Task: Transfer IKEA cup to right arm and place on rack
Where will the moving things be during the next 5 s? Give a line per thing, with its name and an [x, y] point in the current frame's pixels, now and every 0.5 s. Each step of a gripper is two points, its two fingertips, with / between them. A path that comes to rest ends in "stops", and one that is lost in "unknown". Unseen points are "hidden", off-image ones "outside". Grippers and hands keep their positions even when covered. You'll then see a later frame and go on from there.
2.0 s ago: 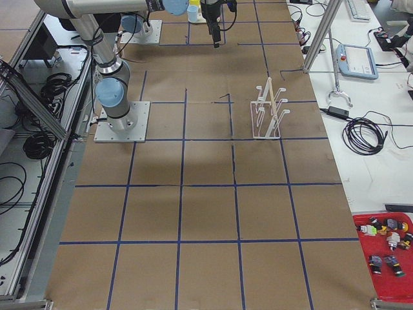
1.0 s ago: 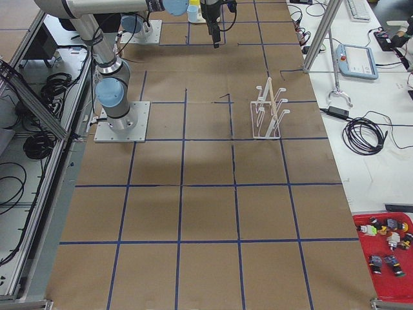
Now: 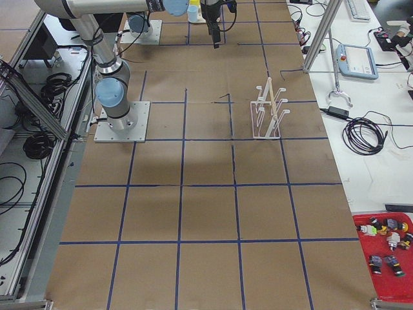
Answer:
robot's left gripper: outside outside outside [214, 2]/[213, 8] [214, 7]/[214, 14] [214, 11]/[214, 17] [214, 14]/[214, 17] [215, 12]/[215, 12] outside outside outside

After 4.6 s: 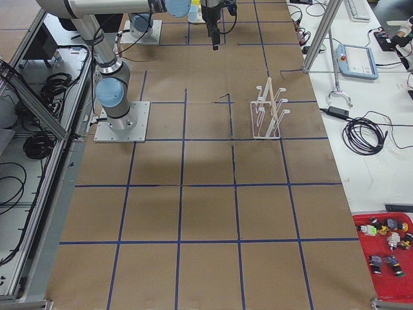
white cup: hidden hidden hidden [259, 8] [254, 15] [249, 21] [243, 26] stops
robot's left gripper: outside outside outside [254, 7]/[254, 7] [250, 15]/[249, 15] [243, 20]/[243, 20] [237, 24]/[236, 24] stops
robot's right gripper: [211, 37]/[216, 50] [214, 36]/[218, 49] [232, 29]/[230, 45] [240, 23]/[231, 41] [238, 22]/[227, 39] [236, 21]/[226, 37] [239, 24]/[228, 39] [246, 26]/[234, 40] [247, 23]/[236, 38] stops

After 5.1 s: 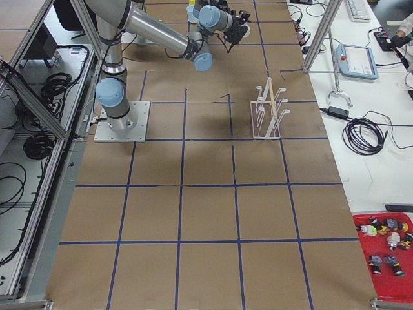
white cup: [243, 29] [243, 29] [243, 29] [243, 29] [243, 29] [252, 36] [260, 42] [271, 53] [282, 66] [289, 75] [289, 79]
robot's left gripper: [235, 25]/[235, 25] [235, 25]/[235, 25] [238, 24]/[236, 24] [242, 21]/[234, 22] [242, 15]/[230, 16] [243, 3]/[232, 4] [255, 1]/[250, 2] [254, 9]/[255, 14] [237, 5]/[239, 12] outside/[227, 1] outside
robot's right gripper: [250, 23]/[239, 38] [249, 24]/[241, 35] [249, 24]/[241, 35] [249, 23]/[241, 35] [249, 24]/[242, 35] [255, 28]/[248, 39] [263, 36]/[259, 50] [275, 45]/[276, 58] [287, 61]/[290, 71] [294, 71]/[298, 80] [293, 74]/[297, 84]

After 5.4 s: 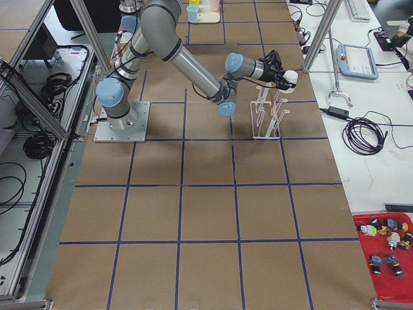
white cup: [288, 81] [287, 83] [284, 89] [280, 97] stops
robot's right gripper: [293, 77]/[296, 86] [292, 79]/[295, 88] [289, 76]/[294, 88] [290, 70]/[295, 83] [287, 48]/[294, 60] [278, 18]/[282, 35] [268, 4]/[268, 25] [260, 5]/[256, 26] [255, 2]/[249, 22] [253, 4]/[247, 24] [253, 5]/[246, 24]

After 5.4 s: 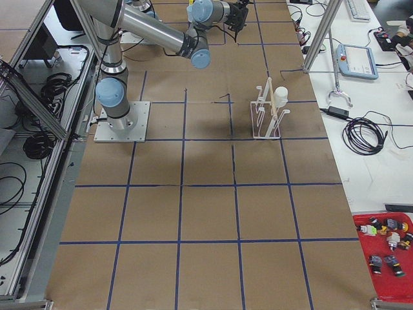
light blue cup: [192, 13] [192, 13] [192, 13] hidden hidden hidden hidden hidden hidden [247, 0] [244, 2]
robot's left gripper: [195, 0]/[196, 6] [192, 9]/[193, 16] [191, 11]/[192, 18] [191, 13]/[191, 15] [199, 4]/[199, 5] outside outside outside outside outside [236, 3]/[236, 3]
robot's right gripper: [253, 5]/[246, 24] [253, 5]/[246, 24] [253, 6]/[246, 25] [253, 6]/[246, 25] [253, 6]/[246, 25] [253, 6]/[246, 26] [253, 5]/[247, 24] [253, 4]/[246, 24] [251, 5]/[243, 23] [244, 8]/[236, 25] [242, 10]/[235, 27]

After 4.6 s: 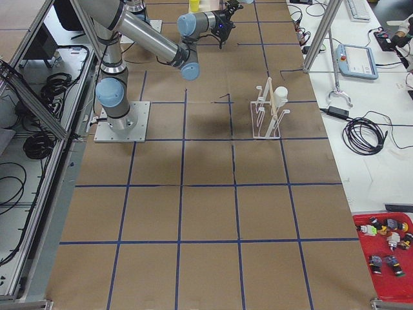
light blue cup: [247, 0] [244, 2] [242, 6] [241, 11] stops
robot's left gripper: outside [236, 4]/[236, 4] [235, 12]/[234, 12] stops

